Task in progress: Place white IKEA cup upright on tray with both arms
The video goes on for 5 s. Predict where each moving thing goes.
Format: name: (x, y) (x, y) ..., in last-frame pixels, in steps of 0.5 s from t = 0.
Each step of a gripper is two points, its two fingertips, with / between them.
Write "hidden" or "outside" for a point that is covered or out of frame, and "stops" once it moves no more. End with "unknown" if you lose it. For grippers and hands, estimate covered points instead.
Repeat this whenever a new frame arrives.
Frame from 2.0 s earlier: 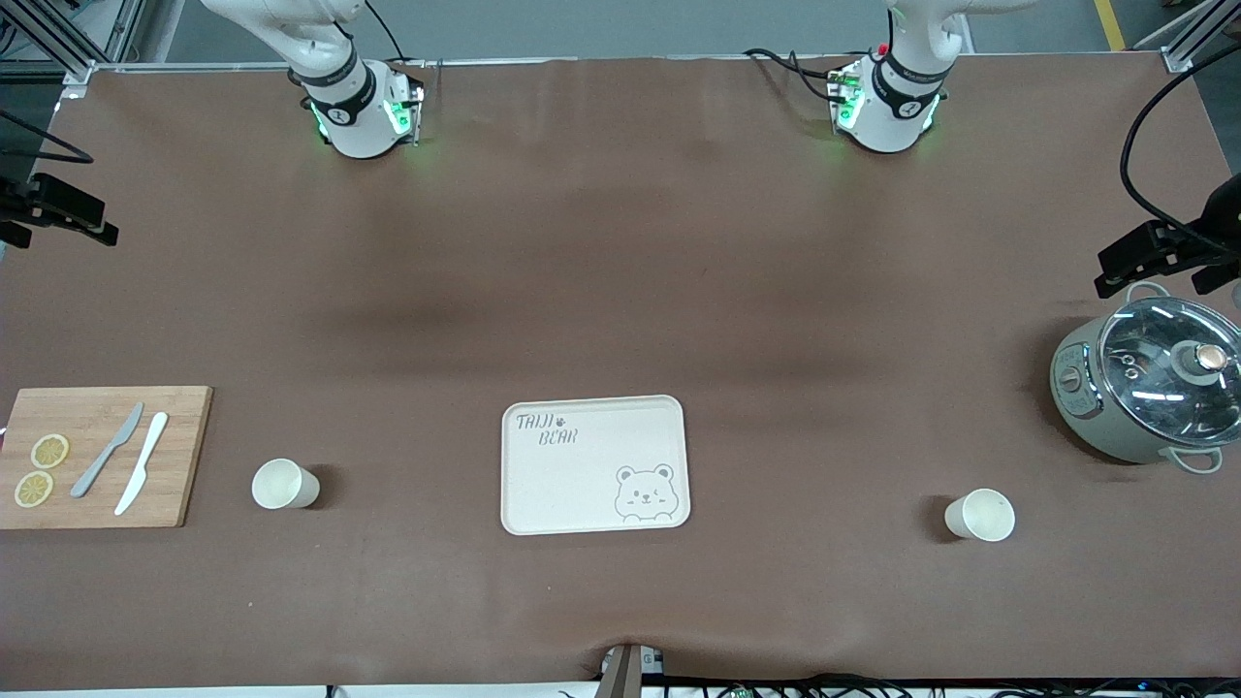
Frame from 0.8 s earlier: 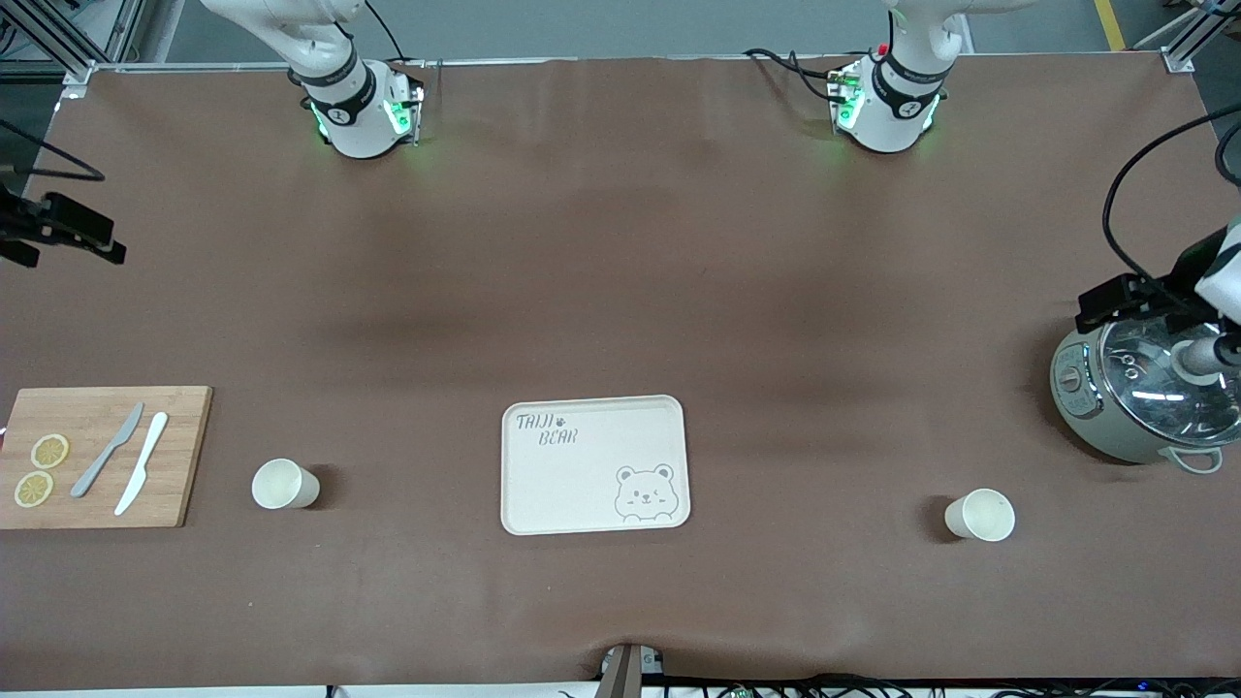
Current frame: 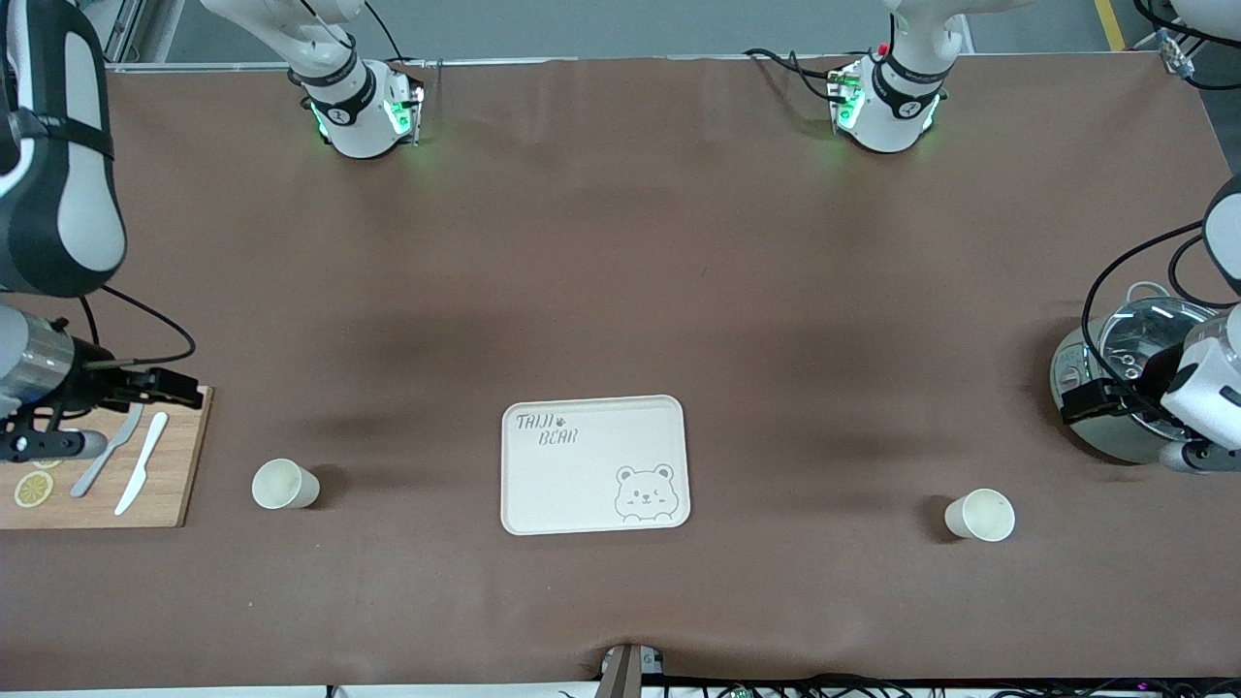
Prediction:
white cup: (979, 516) (979, 516) (979, 516) (979, 516) (979, 516) (977, 517) (974, 518) (968, 520) (935, 520) (883, 515) (829, 506)
robot's left gripper: (1068, 417)/(1142, 415) (1055, 454)/(1125, 452) (1036, 485)/(1101, 484) (1001, 504)/(1060, 503) (981, 516)/(1037, 515) (976, 519)/(1007, 516) (989, 520)/(991, 519) (987, 522)/(989, 522) (958, 519)/(960, 519) (898, 513)/(900, 513) (839, 502)/(841, 501)
robot's right gripper: (131, 404)/(198, 401) (179, 450)/(239, 447) (203, 468)/(260, 465) (207, 483)/(262, 482) (214, 488)/(269, 487) (224, 491)/(278, 489) (229, 495)/(282, 494) (246, 495)/(279, 494) (262, 496)/(266, 496) (267, 495)/(269, 495) (274, 487)/(276, 487)

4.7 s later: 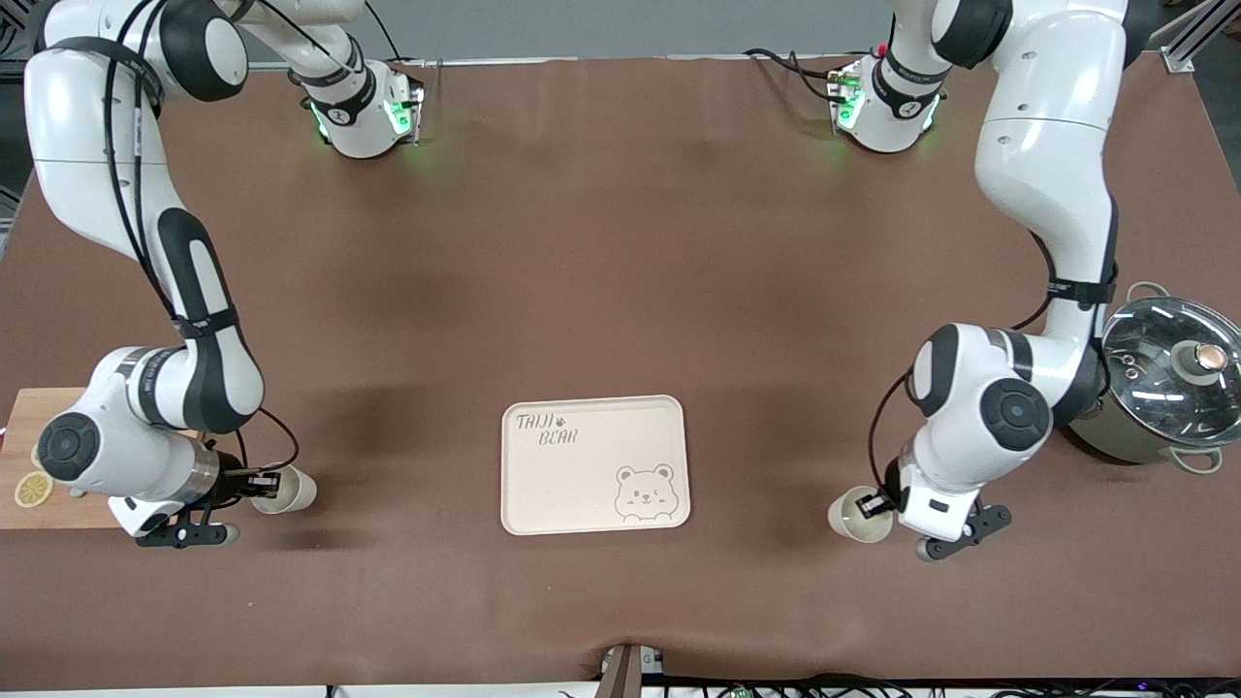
white cup: (283, 491) (318, 482) (386, 468) (472, 455) (515, 454) (530, 458) stops
white cup: (861, 514) (806, 500) (749, 481) (694, 455) (662, 438) stops
robot's left gripper: (872, 509)/(874, 508) (821, 496)/(822, 495) (761, 476)/(762, 475) (704, 447)/(705, 446) (672, 430)/(674, 429) (671, 429)/(675, 426) (654, 443)/(688, 419) (671, 458)/(716, 425) (729, 449)/(781, 417) (813, 418)/(874, 395) (919, 376)/(988, 362)
robot's right gripper: (270, 491)/(273, 491) (288, 480)/(290, 481) (376, 461)/(379, 462) (472, 441)/(475, 443) (504, 448)/(506, 450) (520, 452)/(522, 453) (526, 455)/(528, 456) (523, 453)/(533, 460) (503, 445)/(544, 470) (486, 424)/(533, 451) (412, 355)/(472, 383)

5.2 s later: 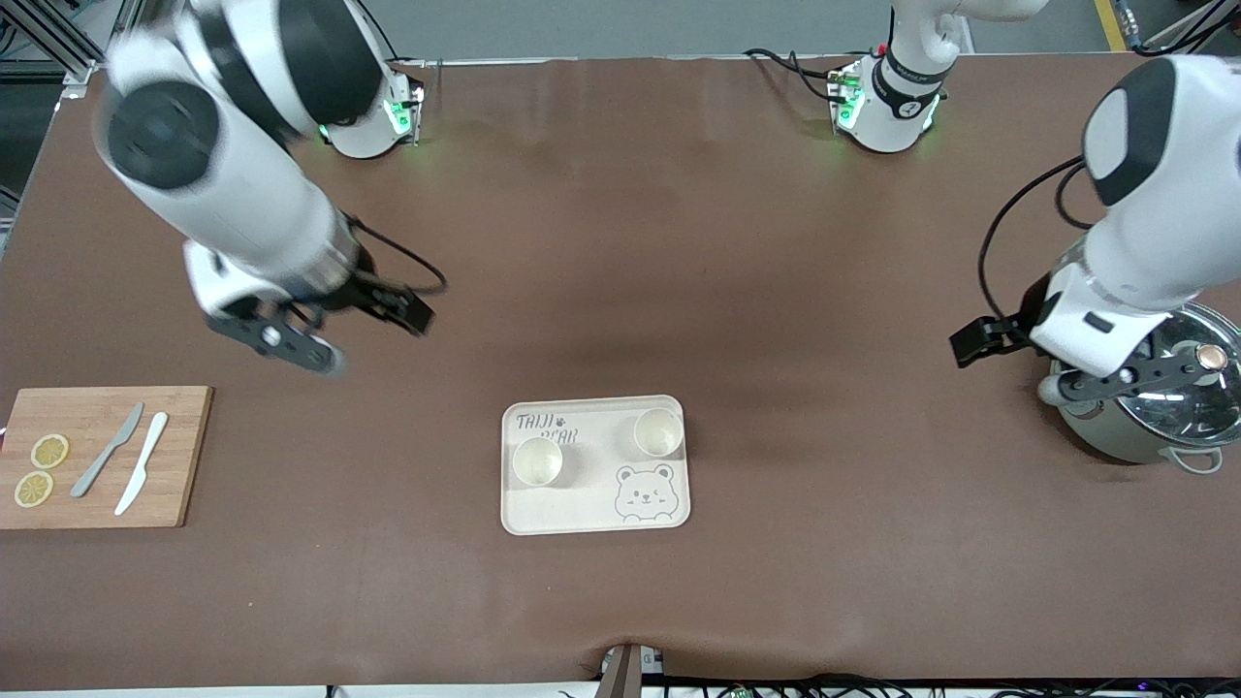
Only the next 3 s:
robot's left gripper: (958, 362)/(1030, 350) (1031, 334)/(1108, 329) (1078, 317)/(1158, 313) (1108, 308)/(1193, 303) (1123, 295)/(1208, 288) stops
robot's right gripper: (355, 303)/(422, 329) (105, 226)/(187, 237) outside/(82, 241) (6, 237)/(90, 237) stops

